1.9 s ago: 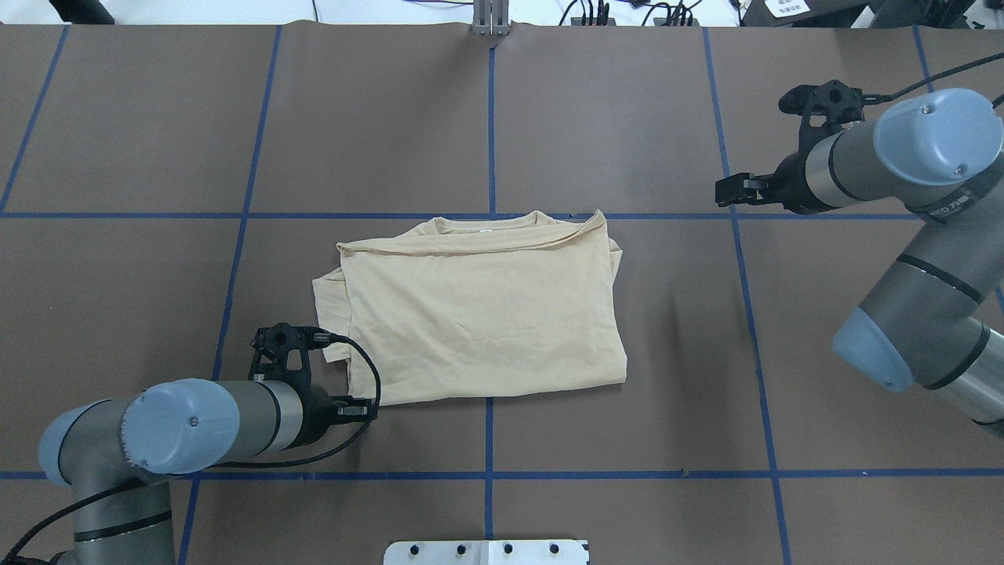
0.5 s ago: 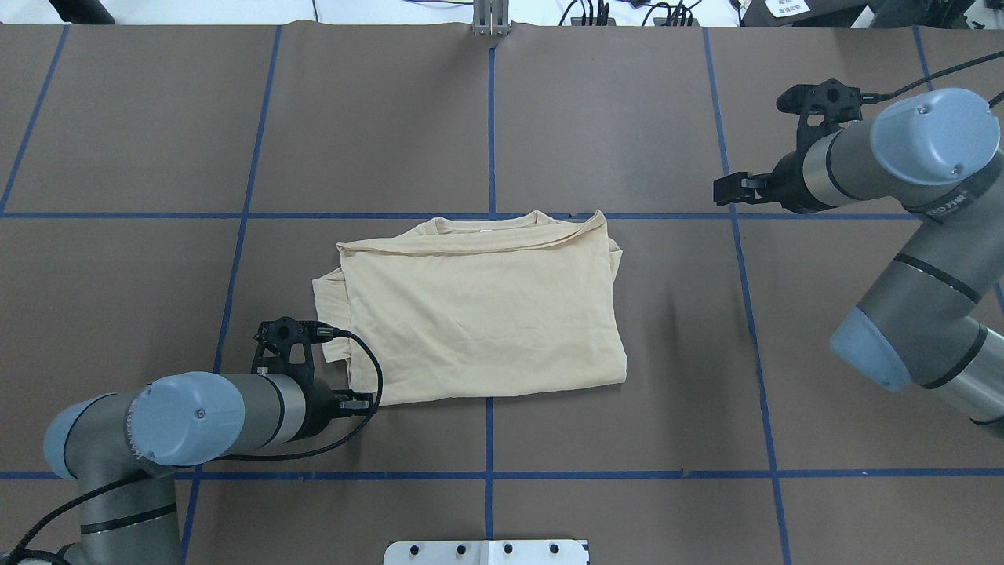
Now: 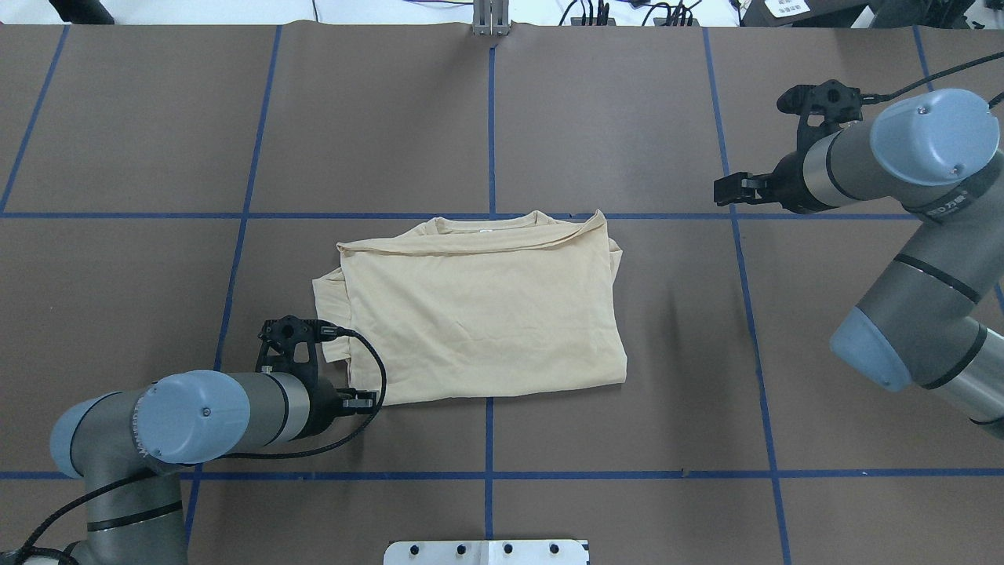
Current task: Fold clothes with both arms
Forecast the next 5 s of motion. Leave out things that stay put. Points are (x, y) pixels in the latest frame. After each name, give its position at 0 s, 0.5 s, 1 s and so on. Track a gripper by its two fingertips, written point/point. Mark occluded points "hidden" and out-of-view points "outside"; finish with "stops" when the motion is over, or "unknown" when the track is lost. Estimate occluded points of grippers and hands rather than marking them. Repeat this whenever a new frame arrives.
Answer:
cream T-shirt: (477, 311) (459, 299) (441, 287) (424, 275) (421, 238) (413, 221) stops
robot's left gripper: (354, 396)/(380, 397) (371, 390)/(372, 390) (337, 343)/(338, 343) (304, 215)/(305, 215) (364, 129)/(365, 129) (326, 85)/(341, 88) (279, 82)/(330, 99) stops
robot's right gripper: (720, 200)/(780, 202) (720, 200)/(780, 202) (719, 199)/(778, 201) (718, 198)/(777, 201) (717, 199)/(776, 201) (695, 203)/(754, 206) (589, 211)/(646, 225) (504, 238)/(553, 258) (500, 268)/(520, 276) (493, 271)/(514, 279) (495, 277)/(512, 284)

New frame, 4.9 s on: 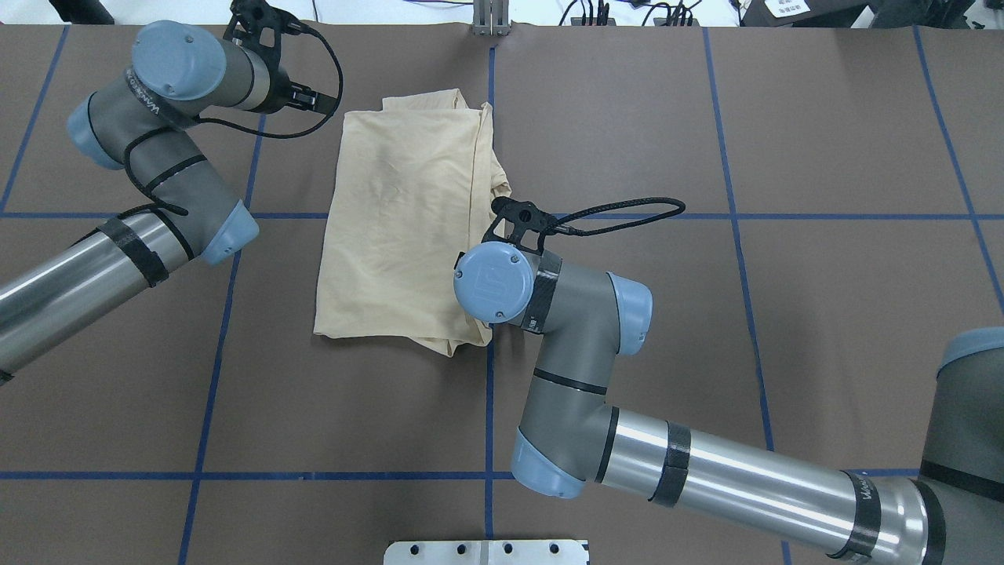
cream T-shirt: (413, 221) (419, 227) (452, 256) (471, 275) (471, 275) (471, 275) (471, 275) (471, 275) (476, 276) stops
robot's left gripper: (278, 89)/(328, 106) (278, 90)/(329, 106) (286, 96)/(337, 112) (291, 103)/(342, 117) (290, 105)/(340, 120) (288, 107)/(339, 122) stops
robot's right gripper: (494, 276)/(513, 283) (503, 280)/(504, 281) (555, 311)/(556, 311) (567, 338)/(574, 340) (531, 327)/(578, 338) (522, 357)/(566, 361) (531, 369)/(557, 368) (548, 358)/(549, 358) (573, 369)/(576, 369) (553, 383)/(600, 388) (542, 334)/(602, 339)

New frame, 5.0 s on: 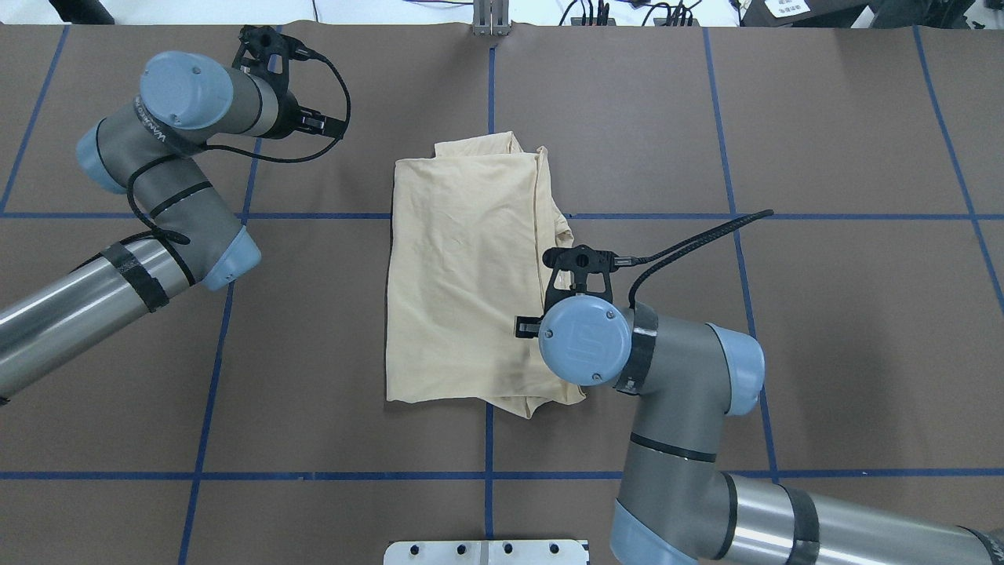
robot's left gripper: (289, 114)/(338, 129) (287, 116)/(337, 131) (287, 117)/(337, 132) (288, 118)/(337, 134) (289, 120)/(338, 135) (311, 133)/(361, 144) (349, 258)/(405, 264) (372, 376)/(432, 377) (377, 397)/(427, 398) (378, 389)/(421, 389) (383, 384)/(419, 380)
robot's right gripper: (540, 330)/(600, 334) (532, 318)/(589, 321) (547, 320)/(604, 319) (584, 313)/(642, 310) (630, 324)/(692, 319) (603, 307)/(666, 307) (620, 306)/(685, 311) (642, 309)/(705, 316) stops

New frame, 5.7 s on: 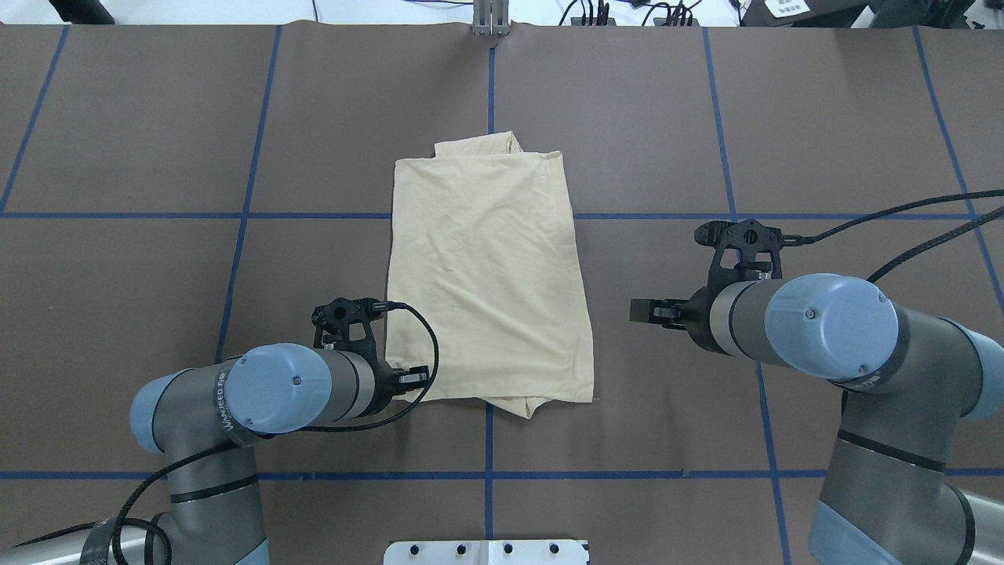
robot's left gripper: (391, 385)/(423, 380) (411, 381)/(413, 380) stops
robot's right gripper: (642, 312)/(705, 319) (635, 316)/(698, 324) (575, 337)/(632, 360) (526, 365)/(577, 393) (524, 370)/(560, 392) (525, 372)/(561, 394) (524, 376)/(565, 401) (528, 380)/(554, 396) (527, 374)/(550, 390) (536, 372)/(540, 375) (538, 373)/(542, 375)

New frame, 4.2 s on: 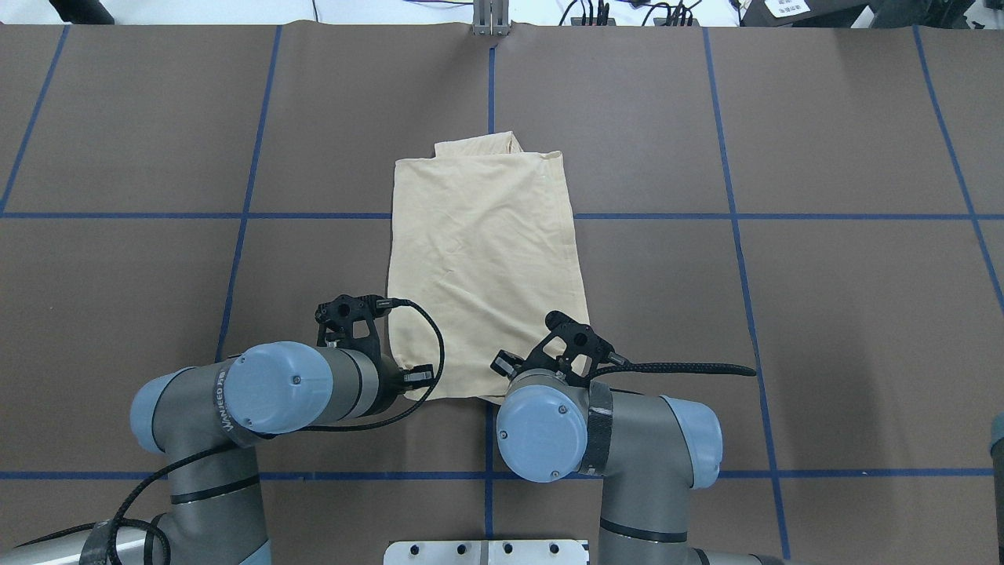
cream T-shirt: (486, 278) (487, 279) (490, 289) (495, 323) (500, 357) (502, 360) (502, 348) (497, 333) (491, 317) stops
robot's left gripper: (413, 380)/(415, 380) (414, 381)/(416, 380) (426, 385)/(427, 385) (427, 456)/(429, 456) (425, 463)/(427, 463) (425, 430)/(426, 430) (433, 365)/(435, 364) (423, 295)/(424, 295) (405, 251)/(414, 251) (363, 225)/(416, 233) (356, 220)/(412, 231)
robot's right gripper: (530, 371)/(545, 381) (537, 372)/(541, 374) (542, 395)/(545, 397) (556, 494)/(560, 497) (574, 442)/(578, 444) (577, 379)/(581, 382) (572, 329)/(576, 331) (553, 281)/(557, 283) (547, 253)/(567, 260) (528, 237)/(584, 256) (496, 296)/(551, 313)

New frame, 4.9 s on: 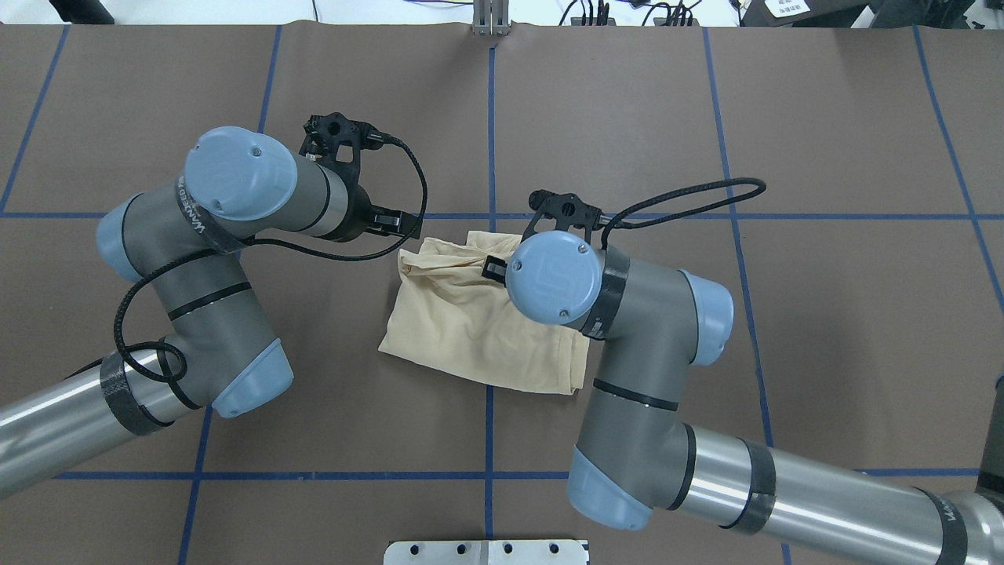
robot's left gripper: (356, 220)/(412, 231) (356, 219)/(412, 229) (354, 217)/(410, 227) (351, 218)/(408, 229) (294, 227)/(354, 243) (140, 196)/(205, 226) outside/(25, 198) outside outside outside outside
robot's right gripper: (501, 288)/(558, 306) (487, 293)/(532, 305) (534, 232)/(551, 236) (542, 174)/(569, 182) (653, 181)/(717, 187) (928, 205)/(1002, 189) outside outside outside outside outside

